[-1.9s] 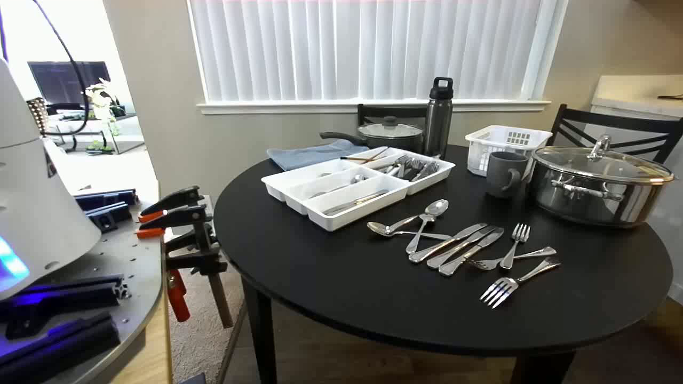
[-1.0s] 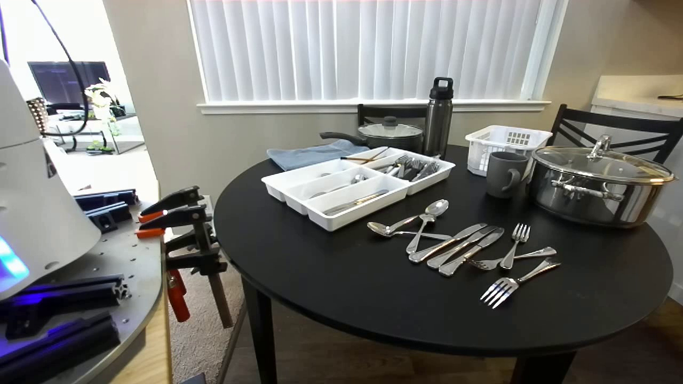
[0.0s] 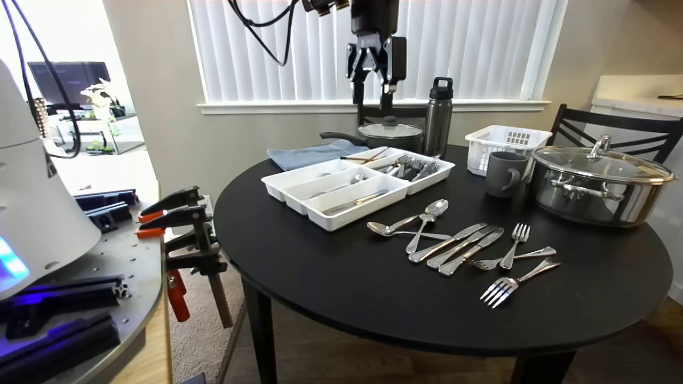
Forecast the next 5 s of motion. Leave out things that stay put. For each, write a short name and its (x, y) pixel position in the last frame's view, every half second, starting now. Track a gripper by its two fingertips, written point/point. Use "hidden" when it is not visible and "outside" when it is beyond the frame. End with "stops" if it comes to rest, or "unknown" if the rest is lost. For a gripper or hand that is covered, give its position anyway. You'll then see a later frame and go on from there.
gripper: (385, 109)/(359, 105) (385, 112)/(360, 108) (374, 190)/(352, 177) (396, 221)/(373, 205) (407, 222)/(384, 207) (420, 222)/(397, 208) (414, 223)/(393, 206) (414, 226)/(394, 208) (416, 229)/(401, 215) (417, 224)/(412, 220) (418, 216)/(416, 214)

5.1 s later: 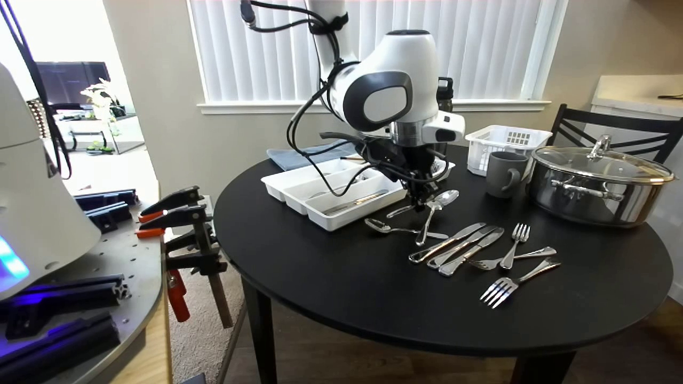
large silver spoon: (425, 204) (429, 183) (430, 180) (404, 163) (376, 150) (343, 153) (327, 166) (328, 177) (334, 182) (336, 186) (337, 188)
gripper: (419, 210)/(417, 208) (420, 187)/(418, 184) (421, 188)/(419, 185) (407, 168)/(404, 166) (376, 156)/(373, 154) (339, 156)/(336, 154) (322, 168)/(320, 166) (323, 183)/(320, 182) (337, 186)/(334, 184) (351, 179)/(335, 172) (398, 162)/(370, 154)

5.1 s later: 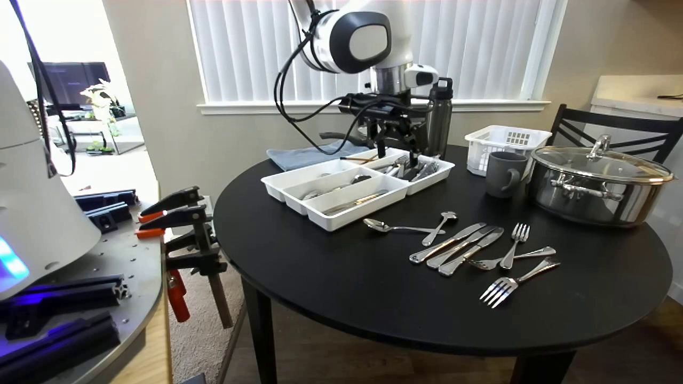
large silver spoon: (402, 228) (402, 228) (402, 228) (402, 228) (402, 228) (402, 228) (403, 223) (409, 208) (416, 197) (405, 180) (384, 154)
small silver spoon: (441, 225) (441, 225) (441, 225) (441, 225) (441, 225) (441, 225) (442, 221) (447, 207) (451, 201) stops
gripper: (412, 166)/(383, 158) (447, 201)/(418, 189) (415, 229)/(400, 215) (411, 239)/(408, 217) (410, 245)/(410, 221) (411, 241)/(411, 227) (412, 231)/(412, 228) (418, 213)/(417, 213) (426, 200)/(426, 199) (428, 187)/(428, 187) (392, 157)/(392, 156)

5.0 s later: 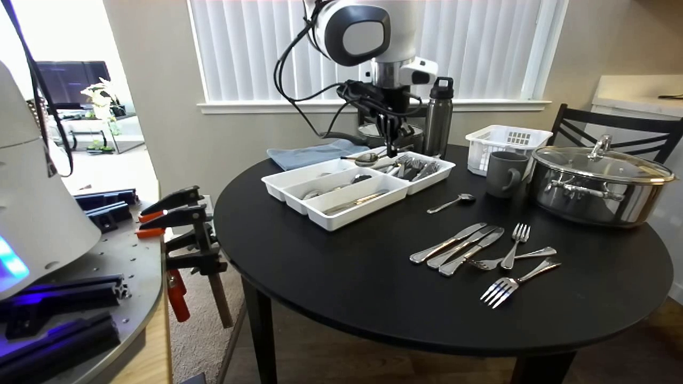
large silver spoon: (384, 154) (350, 159) (339, 173) (330, 189) (330, 190) (330, 190) (332, 191) stops
gripper: (392, 157)/(392, 156) (356, 160)/(356, 160) (338, 166)/(338, 165) (343, 173)/(336, 167) (364, 171)/(346, 158) (414, 176)/(386, 166) (432, 203)/(403, 191) (442, 198)/(414, 185) (445, 182)/(418, 167) (464, 193)/(432, 181) (462, 210)/(432, 196)

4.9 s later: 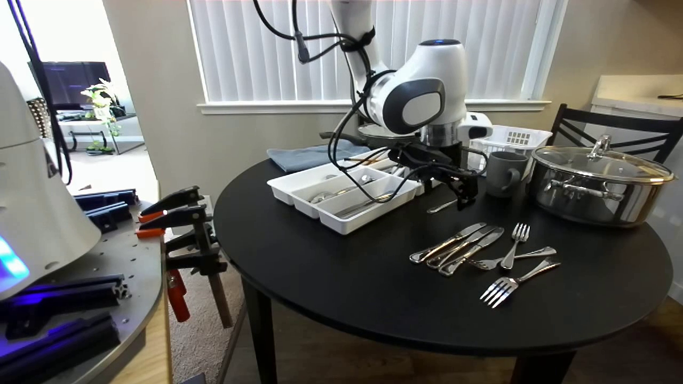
small silver spoon: (452, 202) (452, 202) (452, 202) (454, 203) (457, 204) (457, 197) (453, 165) (427, 141) (388, 122) (359, 130) (349, 158)
gripper: (460, 209)/(430, 195) (477, 201)/(446, 188) (471, 210)/(442, 197) (467, 212)/(449, 203) (461, 208)/(458, 207) (462, 203)/(460, 203) (468, 165)/(466, 165) (429, 144)/(427, 144) (391, 120)/(390, 120) (362, 129)/(360, 129) (348, 162)/(346, 161)

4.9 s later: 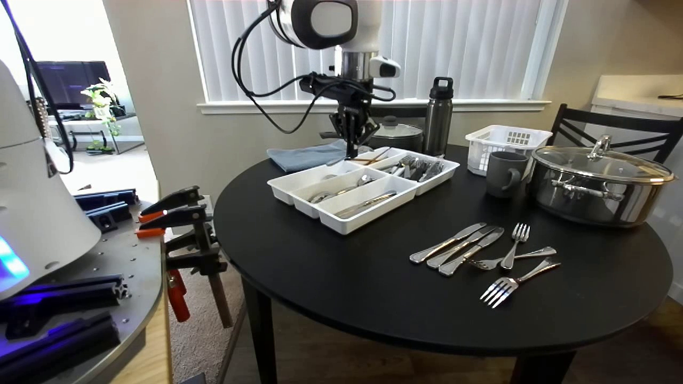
small silver spoon: (351, 157) (342, 162) (342, 175) (344, 188) stops
silver table knife: (447, 242) (447, 242) (447, 242) (447, 242) (447, 242) (447, 242) (445, 240) (444, 240) (444, 240) (441, 236) (438, 227)
gripper: (353, 157)/(351, 156) (342, 167)/(340, 166) (353, 171)/(340, 165) (394, 161)/(367, 151) (435, 188)/(402, 176) (445, 230)/(412, 210) (441, 246)/(407, 224) (441, 248)/(408, 227) (444, 249)/(422, 235) (441, 241)/(436, 238) (436, 233)/(432, 230)

